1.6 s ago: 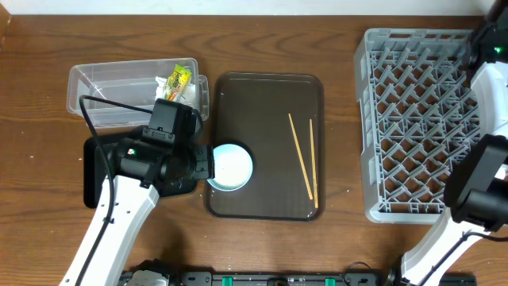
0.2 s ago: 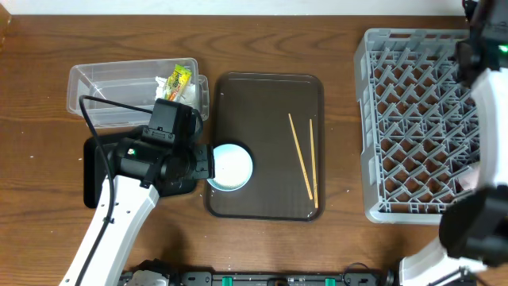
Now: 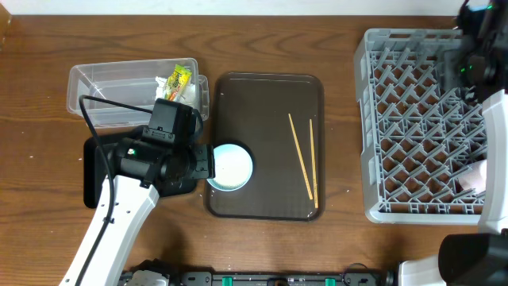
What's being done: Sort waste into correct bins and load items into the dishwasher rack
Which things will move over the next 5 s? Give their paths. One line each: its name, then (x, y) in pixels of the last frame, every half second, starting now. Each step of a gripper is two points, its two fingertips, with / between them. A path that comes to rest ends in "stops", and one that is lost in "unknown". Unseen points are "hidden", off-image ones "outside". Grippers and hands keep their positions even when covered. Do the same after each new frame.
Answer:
light blue bowl: (229, 167) (229, 167) (229, 167) (226, 166) (219, 164) (169, 154) (166, 145) (164, 138) (161, 141) (162, 145) (175, 145)
white rice: (230, 168) (230, 168) (230, 168) (226, 168) (219, 166) (167, 159) (160, 163) stops
robot's left gripper: (189, 163)/(214, 162) (206, 165)/(230, 166) (241, 168)/(263, 174) (252, 178)/(253, 178) (241, 165)/(242, 166) (185, 143)/(185, 143) (173, 134)/(173, 134) (156, 123)/(155, 123) (152, 123)/(152, 122) (153, 127)/(152, 126) (160, 128)/(160, 128)
robot's right gripper: (440, 68)/(478, 64) (362, 120)/(391, 117) (350, 126)/(380, 121) (351, 127)/(381, 122) (354, 129)/(383, 124) stops

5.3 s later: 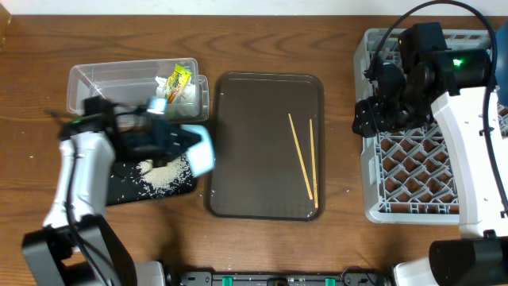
light blue bowl: (196, 150) (240, 167) (277, 177) (294, 181) (294, 181) (295, 179) (297, 176) (349, 147) (418, 108) (479, 75) hidden
robot's left gripper: (205, 141)/(205, 141) (260, 162)/(263, 162) (249, 162)/(264, 163) (179, 167)/(203, 160) (174, 168)/(197, 161) stops
robot's right gripper: (355, 130)/(385, 125) (355, 130)/(384, 125) (354, 130)/(384, 125) (325, 145)/(351, 138) (308, 181)/(323, 178) (318, 177)/(320, 177) (320, 177)/(320, 177) (372, 94)/(372, 94) (485, 56)/(485, 56) (485, 74)/(485, 74) (460, 88)/(462, 87)

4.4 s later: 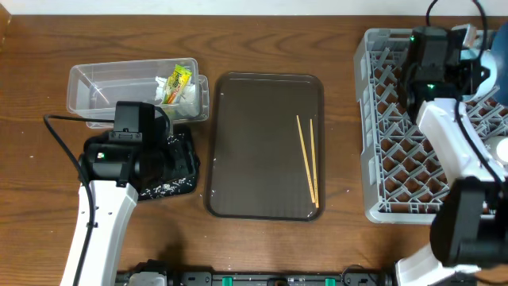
light blue bowl: (479, 75) hidden hidden (429, 92) (429, 92) (429, 92) (429, 92) (429, 92) hidden (429, 92) (429, 92)
wooden chopstick: (306, 159) (306, 159) (306, 159) (306, 159) (306, 159) (306, 159) (304, 162) (322, 139) (382, 138) (384, 133) (382, 146)
robot's right gripper: (489, 71)/(489, 71) (467, 84)/(467, 84) (433, 106)/(454, 101) (358, 91)/(388, 85) (290, 139)/(309, 133) (292, 158)/(309, 154) (303, 157)/(303, 157) (313, 137)/(313, 137) (393, 128)/(393, 128) (386, 137)/(399, 138) (357, 116)/(378, 115)

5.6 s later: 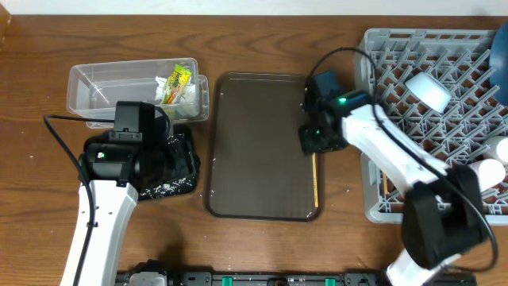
wooden chopstick: (314, 164) (314, 164) (325, 153) (366, 129) (376, 126) (379, 132) stops
robot's left gripper: (172, 169)/(198, 161) (172, 169)/(198, 161) (172, 169)/(198, 161) (172, 169)/(198, 161) (172, 169)/(198, 161) (172, 169)/(198, 161) (188, 162)/(215, 162) (179, 182)/(208, 184) (148, 185)/(193, 190) (143, 189)/(189, 195) (143, 189)/(189, 195)
robot's right gripper: (305, 149)/(323, 146) (312, 160)/(314, 160) (323, 145)/(323, 145) (382, 125)/(383, 125) (386, 134)/(390, 134) (385, 139)/(388, 139) (385, 120)/(416, 124) (384, 140)/(426, 148) (381, 173)/(425, 175) (375, 194)/(418, 197) (374, 196)/(417, 197)

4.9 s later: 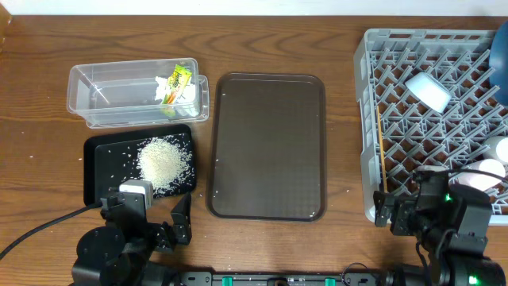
robot's left gripper: (143, 189)/(189, 195) (143, 189)/(189, 195) (143, 189)/(189, 195) (143, 189)/(189, 195) (143, 189)/(189, 195) (143, 191)/(189, 196) (148, 185)/(190, 185) (151, 159)/(192, 160) stops
robot's right gripper: (375, 194)/(418, 197) (372, 194)/(418, 188) (363, 165)/(406, 158) stops

